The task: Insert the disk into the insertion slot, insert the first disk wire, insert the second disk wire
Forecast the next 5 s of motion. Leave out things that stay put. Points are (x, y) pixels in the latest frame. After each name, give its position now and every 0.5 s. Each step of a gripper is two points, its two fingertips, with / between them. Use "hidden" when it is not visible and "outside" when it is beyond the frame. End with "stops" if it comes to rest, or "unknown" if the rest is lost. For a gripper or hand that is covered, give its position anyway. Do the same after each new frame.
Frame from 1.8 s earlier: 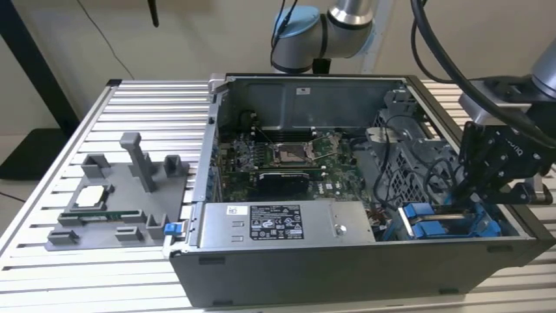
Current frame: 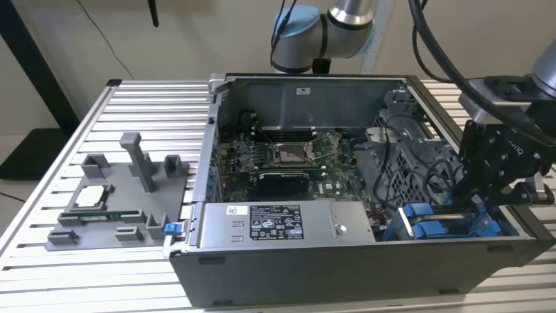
gripper: (453, 172)/(484, 223) (460, 162)/(493, 214) (462, 160)/(496, 212) (462, 160)/(496, 212) (463, 158)/(497, 211) (466, 153)/(502, 206) (467, 152)/(503, 204) (468, 151)/(504, 204) (469, 151)/(506, 204) (471, 151)/(508, 203) (470, 148)/(507, 199)

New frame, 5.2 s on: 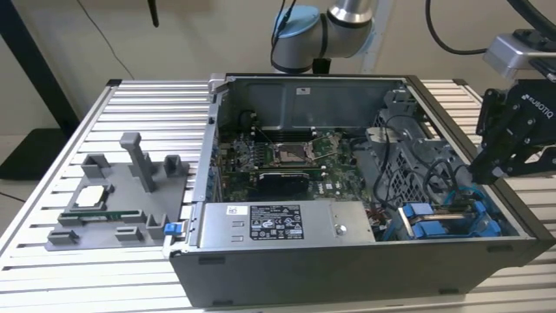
gripper: (470, 147)/(506, 197) (472, 145)/(509, 194) (476, 145)/(512, 195) (474, 146)/(510, 196) (472, 147)/(507, 197) (471, 146)/(505, 196) (473, 146)/(508, 196) (474, 147)/(509, 196) (474, 147)/(509, 196) (484, 176)/(484, 176) (484, 176)/(484, 176)

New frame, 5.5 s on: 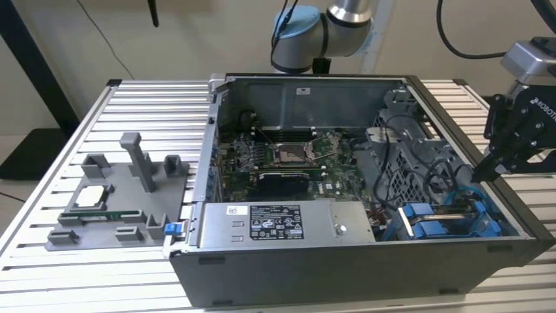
black disk wire: (453, 178) (453, 177) (452, 176) (451, 172) (451, 168) (450, 164) (450, 161) (447, 162) (442, 165) (438, 167) (434, 170)
gripper: (484, 176)/(484, 176) (483, 175)/(483, 175) (483, 172)/(483, 172) (484, 167)/(484, 167) (487, 160)/(487, 160) (490, 152)/(490, 152) (491, 147)/(491, 147) (486, 147)/(486, 147) (474, 149)/(474, 149) (464, 153)/(464, 153) (456, 159)/(456, 159)

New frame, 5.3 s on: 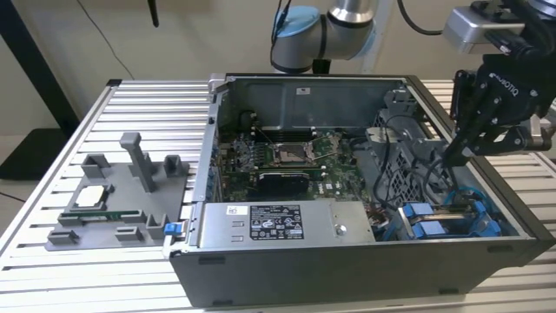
gripper: (453, 161)/(453, 161) (449, 165)/(449, 165) (449, 166)/(449, 166) (449, 166)/(449, 166) (449, 166)/(449, 166) (449, 168)/(449, 168) (446, 172)/(446, 172) (445, 174)/(445, 174) (443, 177)/(443, 177) (444, 180)/(444, 180) (448, 183)/(448, 183)

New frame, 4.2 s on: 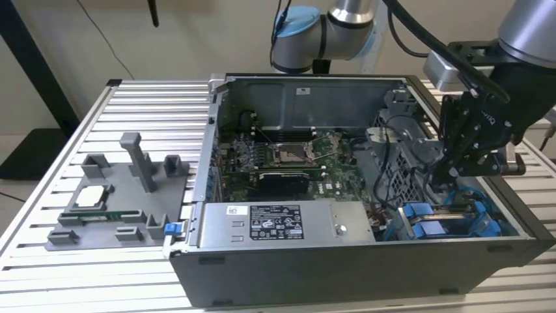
gripper: (443, 178)/(443, 178) (445, 181)/(445, 181) (448, 185)/(448, 185) (450, 189)/(450, 189) (449, 192)/(449, 192) (449, 194)/(449, 194) (450, 196)/(450, 196) (450, 197)/(450, 197) stops

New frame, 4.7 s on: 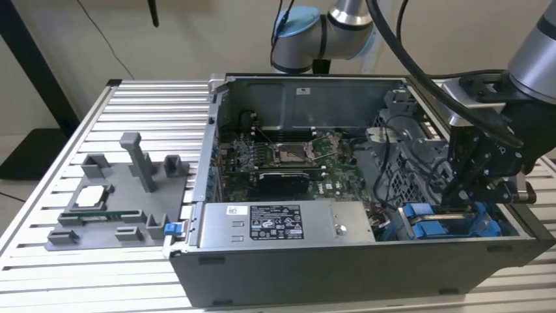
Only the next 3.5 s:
gripper: (453, 200)/(453, 200) (453, 200)/(453, 200) (454, 201)/(454, 201) (453, 202)/(453, 202) (449, 191)/(460, 211) (447, 166)/(478, 219) (451, 160)/(484, 213) (452, 159)/(484, 213)

